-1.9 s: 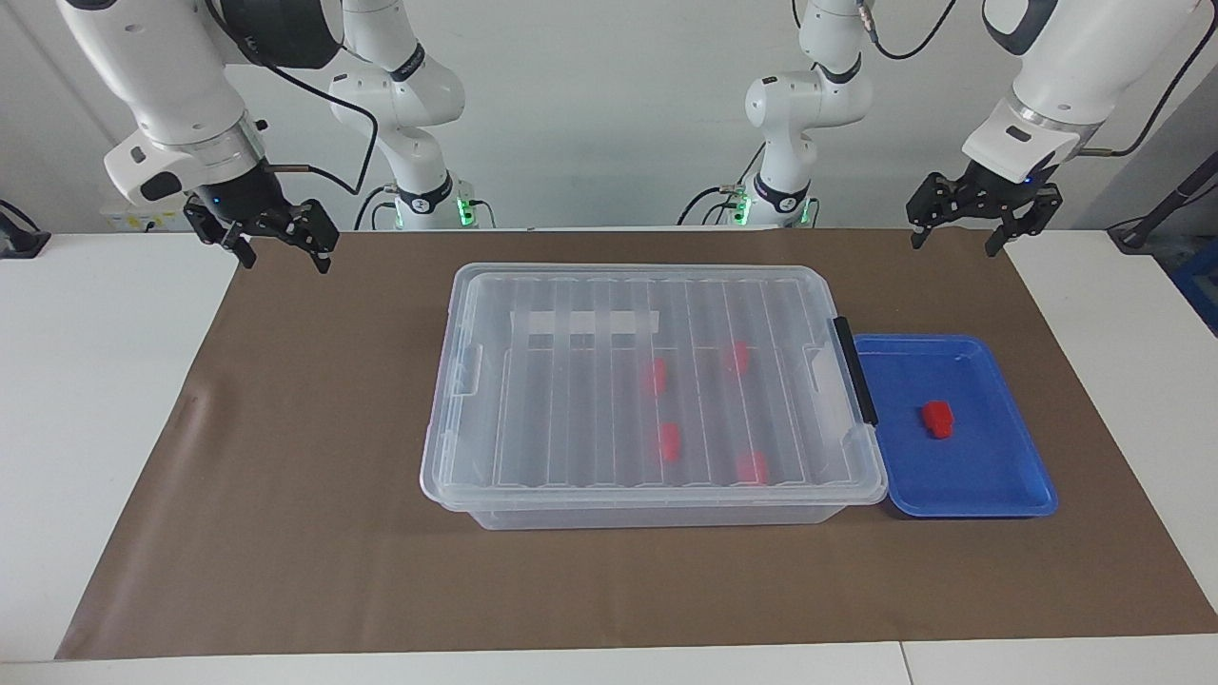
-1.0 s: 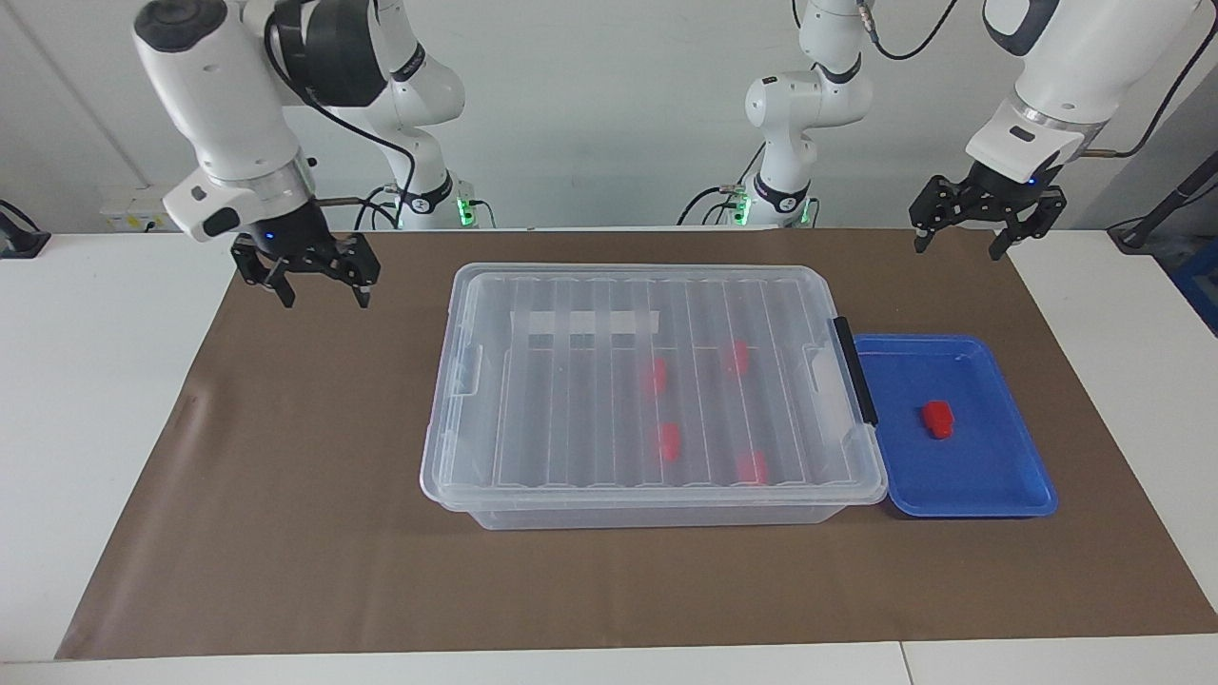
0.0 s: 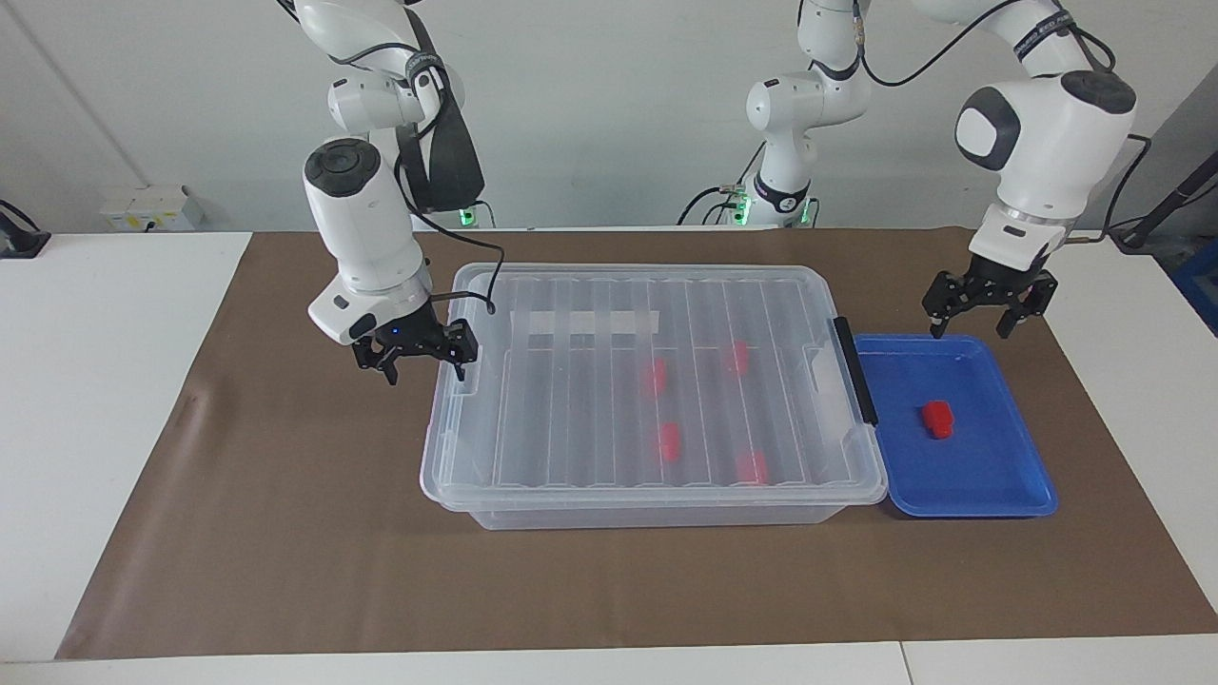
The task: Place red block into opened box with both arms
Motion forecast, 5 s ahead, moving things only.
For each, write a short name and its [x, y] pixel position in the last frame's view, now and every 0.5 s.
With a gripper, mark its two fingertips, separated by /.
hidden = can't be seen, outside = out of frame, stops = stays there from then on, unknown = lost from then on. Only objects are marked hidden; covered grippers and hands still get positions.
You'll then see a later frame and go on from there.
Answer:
clear plastic lid: [647, 382] [646, 382] [618, 382] [602, 382] [556, 382] [532, 382] [503, 382] [494, 382] stops
red block: [936, 419] [936, 419] [936, 419] [938, 419] [951, 419] [972, 398] [938, 335] [859, 329] [812, 364] [798, 394] [765, 411]
robot's left gripper: [942, 331]/[1004, 330] [942, 383]/[996, 379] [928, 411]/[978, 407] [926, 426]/[964, 423] [937, 427]/[956, 426] [968, 385]/[988, 384] [929, 333]/[948, 328] [826, 338]/[842, 331] [793, 386]/[808, 378] [763, 408]/[780, 402] [754, 425]/[772, 419]
robot's right gripper: [396, 380]/[458, 377] [388, 381]/[451, 379] [357, 385]/[422, 385] [319, 386]/[386, 390] [286, 384]/[354, 390] [261, 379]/[329, 388] [237, 374]/[308, 385] [226, 372]/[298, 384] [226, 368]/[299, 380] [262, 316]/[331, 325] [265, 268]/[334, 276]

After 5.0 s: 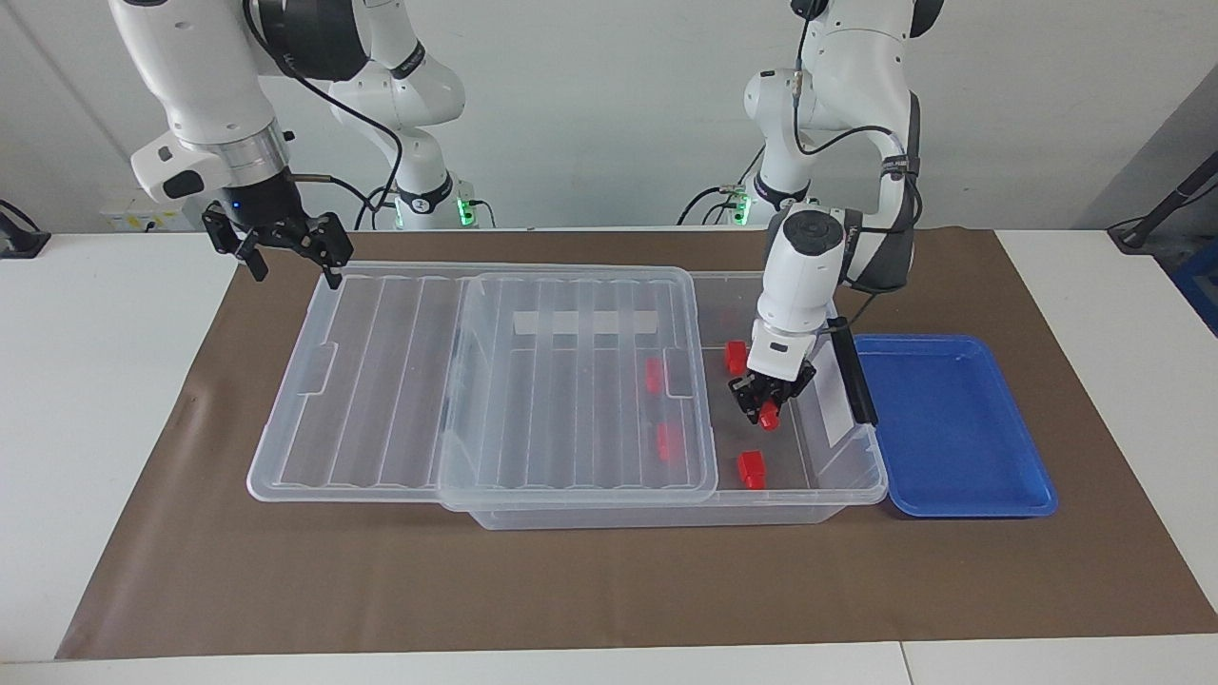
robot's left gripper: [754, 424]/[772, 419] [752, 433]/[770, 427] [751, 436]/[769, 431] [749, 440]/[775, 432] [756, 434]/[803, 416] [757, 423]/[791, 392] [791, 368]/[826, 334] [864, 291]/[914, 270] [925, 255]/[983, 240] [965, 246]/[1024, 232] [976, 244]/[1035, 229]
robot's right gripper: [265, 268]/[333, 276] [265, 263]/[333, 272] [267, 264]/[334, 274] [266, 265]/[333, 275] [266, 265]/[333, 275] [272, 279]/[306, 283] [273, 288]/[273, 288] [250, 330]/[251, 330] [246, 394]/[247, 394] [277, 399]/[278, 399] [304, 401]/[304, 400]

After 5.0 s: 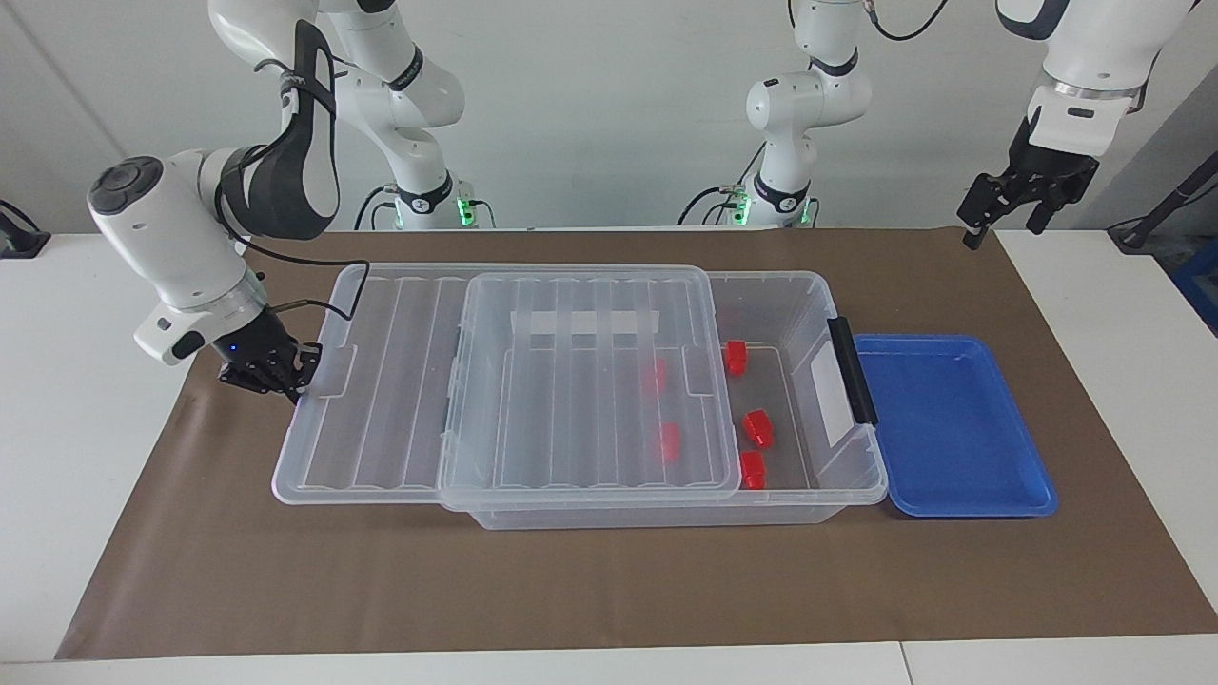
clear plastic lid: [512, 382] [555, 382] [579, 382] [606, 382] [625, 382] [642, 382] stops
robot's left gripper: [976, 244]/[1035, 229] [945, 252]/[1005, 241] [950, 259]/[1010, 251] [961, 256]/[1022, 247] [960, 259]/[1022, 251] [956, 258]/[1020, 250] [957, 250]/[1021, 243] stops
robot's right gripper: [304, 401]/[304, 400] [345, 400]/[346, 400] [375, 398]/[376, 398] [399, 395]/[399, 395] [419, 392]/[420, 392] [432, 390]/[432, 390] [433, 390]/[433, 390] [413, 392]/[415, 392] [304, 371]/[355, 369] [249, 306]/[317, 307] [243, 243]/[311, 248]

